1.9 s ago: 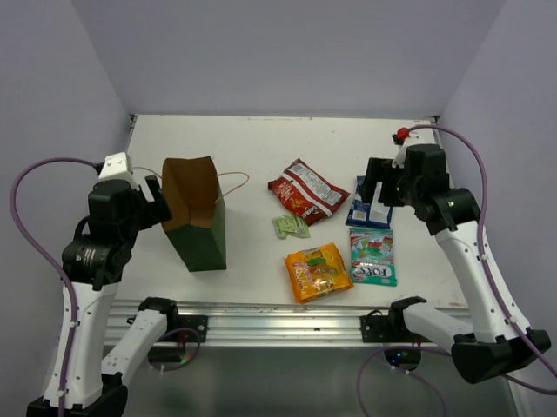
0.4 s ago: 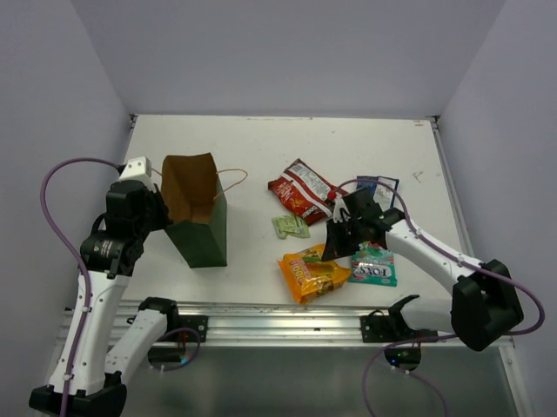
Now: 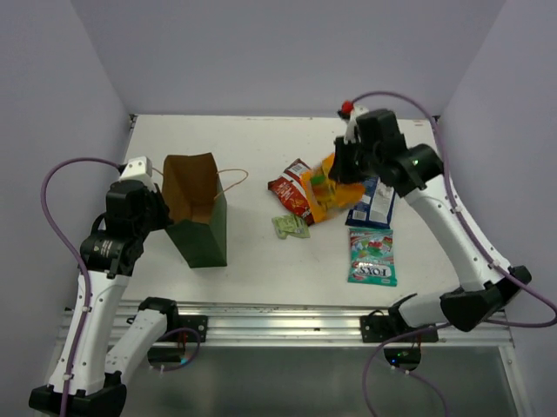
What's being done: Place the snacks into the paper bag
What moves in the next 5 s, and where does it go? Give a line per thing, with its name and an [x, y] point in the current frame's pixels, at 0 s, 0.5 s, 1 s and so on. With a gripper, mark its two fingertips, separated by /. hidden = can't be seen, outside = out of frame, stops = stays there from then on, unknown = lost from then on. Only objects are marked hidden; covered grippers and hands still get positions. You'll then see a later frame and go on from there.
green paper bag: [196, 210] [198, 210] [205, 224] [207, 220] [209, 218] [214, 218] stops
orange snack bag: [332, 186] [242, 136] [194, 156] [187, 155] [201, 186] [224, 211] [226, 219] stops
red chip bag: [307, 192] [307, 192] [307, 192] [307, 192] [307, 192] [307, 192] [307, 192] [307, 192] [305, 196] [302, 173] [254, 166]
robot's left gripper: [168, 208]/[168, 208] [173, 208]/[173, 208] [177, 208]/[177, 208] stops
robot's right gripper: [330, 177]/[330, 177] [245, 122]/[245, 122] [197, 143]/[197, 143] [187, 140]/[187, 140] [203, 170]/[203, 170] [195, 198]/[216, 180] [245, 139]/[278, 124] [281, 176]/[307, 167] [291, 205]/[304, 200] [301, 200]/[301, 200] [243, 104]/[243, 104]

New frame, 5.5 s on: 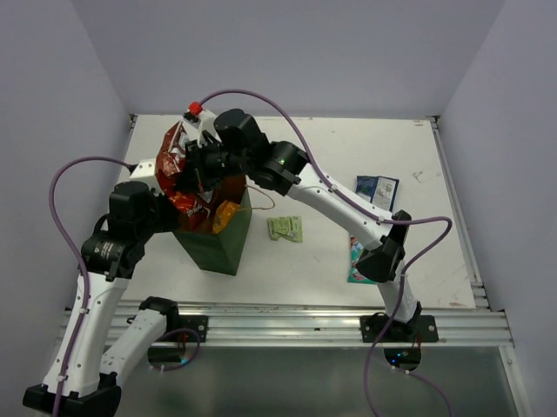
red chip bag: [185, 175] [199, 195] [208, 210] stops
small light green packet: [285, 228] [285, 228] [285, 228] [285, 228] [283, 228] [279, 225] [285, 178] [267, 149] [212, 189] [221, 202] [224, 205]
robot's right gripper: [176, 187]/[176, 187] [193, 195]/[193, 195] [198, 184]/[224, 170] [285, 219]/[313, 211] [273, 231]/[299, 223] [275, 232]/[288, 227] [310, 222]/[310, 222] [265, 135]/[265, 134] [215, 199]/[233, 185] [287, 168]/[318, 158] [347, 191]/[375, 193]

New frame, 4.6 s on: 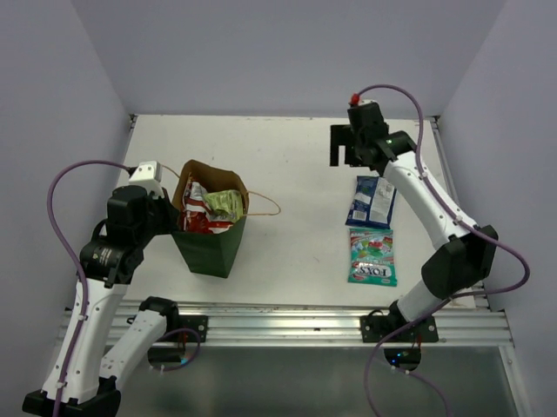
blue snack packet: [372, 202] [372, 202] [368, 202] [310, 201] [243, 205] [207, 206] [209, 209] stops
teal Fox's candy bag: [372, 257] [372, 257] [372, 257] [372, 257] [372, 257] [372, 257] [372, 257] [372, 257] [372, 257] [365, 242] [308, 154]
robot's right gripper: [334, 161]/[366, 160] [346, 197]/[373, 199] [359, 204]/[359, 204] [267, 119]/[267, 119] [187, 205]/[187, 205] [209, 212]/[210, 212] [209, 217]/[229, 207] [312, 191]/[345, 188] [344, 249]/[374, 253] [361, 260]/[361, 260] [303, 150]/[304, 150]

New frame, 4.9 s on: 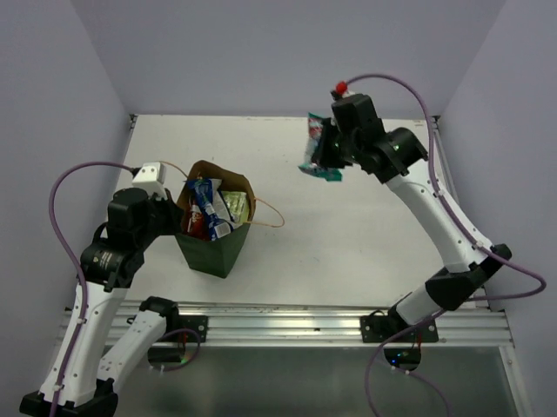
green paper bag: [214, 218] [214, 219] [215, 220] [215, 221] [215, 221] [216, 221] [216, 221] [219, 218] [250, 217] [279, 220] [295, 220]
red chip bag: [207, 215] [207, 218] [207, 220] [206, 221] [206, 221] [207, 220] [207, 220] [210, 218] [242, 216] [271, 219] [284, 220]
small light green packet: [231, 207] [232, 208] [233, 212] [234, 212] [234, 211] [234, 209] [234, 209] [237, 207] [266, 203] [295, 203] [309, 209]
blue snack packet: [211, 208] [210, 211] [207, 212] [205, 213] [205, 213] [206, 211] [206, 211] [210, 210] [239, 207] [267, 209] [282, 211]
teal Fox's candy bag: [323, 148] [204, 202] [212, 208] [218, 209] [218, 208] [220, 207] [221, 208] [224, 208] [252, 204] [279, 204] [294, 207]
robot's left gripper: [183, 210]/[183, 210] [183, 210]/[183, 210] [182, 211]/[182, 211] [183, 211]/[183, 211] [184, 211]/[184, 211] [185, 211]/[185, 211] [185, 211]/[185, 211] [191, 209]/[191, 209] [212, 207]/[212, 207] [254, 219]/[254, 219] [256, 205]/[274, 210]
robot's right gripper: [314, 159]/[315, 159] [197, 212]/[198, 212] [212, 222]/[213, 222] [210, 213]/[226, 206] [236, 208]/[253, 202] [245, 213]/[261, 207] [251, 214]/[267, 208] [258, 215]/[258, 215] [283, 197]/[283, 197] [316, 199]/[316, 199] [312, 202]/[337, 197]

